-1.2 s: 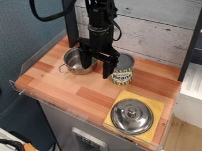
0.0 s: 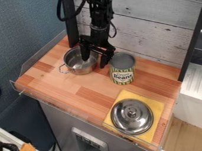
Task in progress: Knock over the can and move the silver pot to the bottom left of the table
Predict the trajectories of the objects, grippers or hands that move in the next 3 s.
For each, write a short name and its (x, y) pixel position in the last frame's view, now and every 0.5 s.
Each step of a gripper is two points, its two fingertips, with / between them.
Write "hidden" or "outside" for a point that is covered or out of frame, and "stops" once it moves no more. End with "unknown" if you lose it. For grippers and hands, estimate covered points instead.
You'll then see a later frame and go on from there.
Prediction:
silver pot: (80, 61) (79, 61) (76, 59) (65, 52) (47, 68) (47, 71) (46, 73)
green beans can: (122, 68) (120, 65) (120, 68) (118, 73) stops
black robot gripper: (85, 61)/(102, 68) (88, 65)/(95, 68) (88, 63)/(92, 65) (80, 57)/(82, 58) (61, 72)/(64, 73) (62, 75)/(65, 77) (62, 77)/(65, 79)

